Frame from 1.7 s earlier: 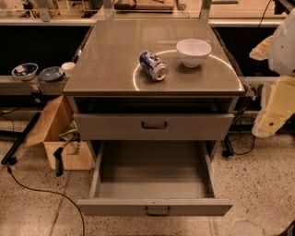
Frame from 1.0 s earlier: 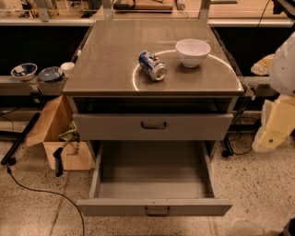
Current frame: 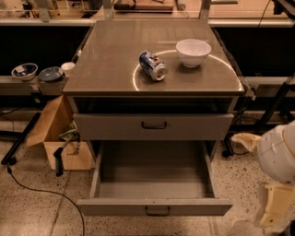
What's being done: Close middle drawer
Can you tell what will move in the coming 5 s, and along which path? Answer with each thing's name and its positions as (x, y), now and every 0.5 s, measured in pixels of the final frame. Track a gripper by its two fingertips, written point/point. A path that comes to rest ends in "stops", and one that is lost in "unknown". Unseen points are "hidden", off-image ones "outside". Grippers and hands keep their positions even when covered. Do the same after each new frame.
robot gripper: (232, 138)/(259, 224) (224, 163)/(253, 233) (221, 171)/(251, 234) (218, 187)/(241, 234) (217, 199)/(233, 234) (216, 210)/(225, 232) (215, 220)/(218, 229) (202, 215)/(205, 223) (203, 219)/(206, 227) (203, 223)/(206, 232) (198, 229)/(201, 234)

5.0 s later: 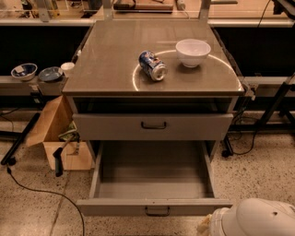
gray middle drawer: (154, 176) (154, 176) (154, 176) (154, 176) (154, 176) (154, 176) (154, 175) (154, 171) (154, 165) (153, 160) (153, 158)
robot gripper: (198, 229)/(201, 234) (191, 230)/(194, 234) (188, 230)/(190, 234) (187, 230)/(189, 234) (185, 230)/(188, 234) (180, 226)/(181, 233) (180, 221)/(181, 228) (179, 214)/(180, 221) (177, 207)/(178, 215) (176, 199)/(177, 206) (174, 191)/(175, 198)

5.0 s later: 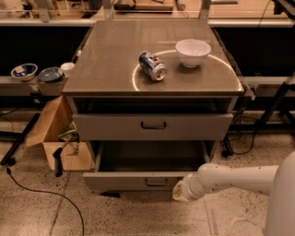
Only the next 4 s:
gray middle drawer: (153, 158) (153, 156) (153, 155) (153, 153) (153, 151) (153, 147) (153, 146) stops
robot gripper: (174, 191)/(175, 198) (174, 187)/(175, 193) (175, 182)/(176, 188) (175, 179)/(176, 185) (176, 174)/(177, 179) (176, 167)/(177, 173) (176, 165)/(177, 171) (177, 164)/(177, 174) (177, 162)/(177, 183)

